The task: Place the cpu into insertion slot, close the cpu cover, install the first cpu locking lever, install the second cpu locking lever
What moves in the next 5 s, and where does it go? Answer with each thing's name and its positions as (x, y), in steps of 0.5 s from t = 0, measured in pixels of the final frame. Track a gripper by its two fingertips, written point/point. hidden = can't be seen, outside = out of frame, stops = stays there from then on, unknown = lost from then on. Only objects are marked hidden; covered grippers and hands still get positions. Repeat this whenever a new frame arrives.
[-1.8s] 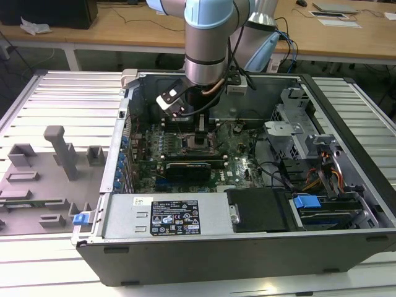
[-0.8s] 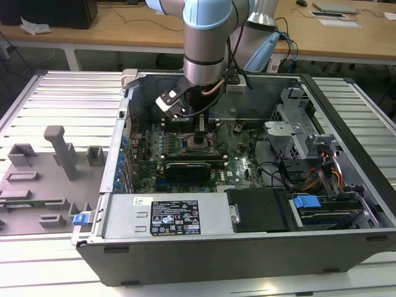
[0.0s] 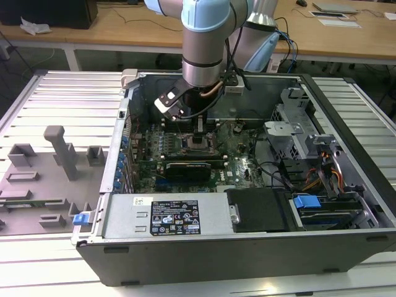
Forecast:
gripper: (197, 142)/(197, 142) (197, 142)/(197, 142) (197, 140)/(197, 139) (198, 134)/(198, 134) (199, 129)/(199, 129) (200, 124)/(200, 124) stops

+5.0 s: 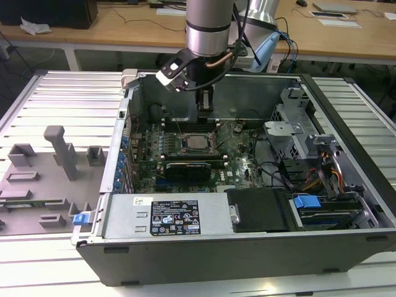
gripper: (202, 124)/(202, 123) (205, 124)/(205, 123) (209, 123)/(209, 123) (212, 123)/(212, 123) (218, 123)/(218, 123) (227, 123)/(227, 123) (236, 123)/(236, 123) (237, 125)/(237, 125) (237, 129)/(237, 129) (236, 130)/(236, 129) (230, 129)/(230, 129)

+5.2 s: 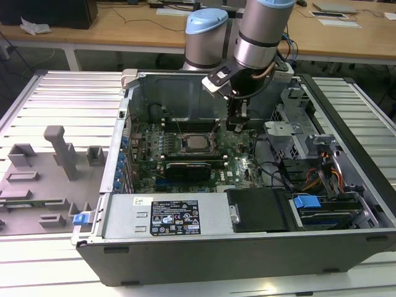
metal CPU socket cover: (218, 134) (214, 134) (209, 136) (201, 141) (198, 142) stops
gripper: (230, 129)/(230, 129) (224, 130)/(224, 129) (218, 130)/(218, 129) (214, 130)/(214, 129) (211, 130)/(210, 130) (205, 132)/(205, 132) (200, 135)/(200, 135) stops

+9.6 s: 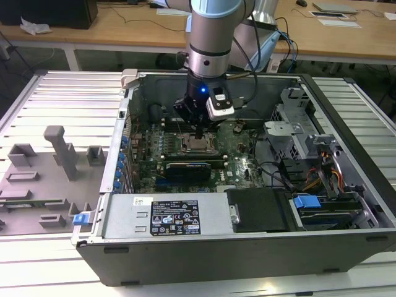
gripper: (199, 137)/(199, 137) (202, 138)/(202, 138) (201, 139)/(201, 139) (198, 140)/(198, 140) (197, 141)/(197, 141) (195, 142)/(195, 142) (193, 142)/(193, 142) (191, 143)/(191, 143) (188, 144)/(188, 144) stops

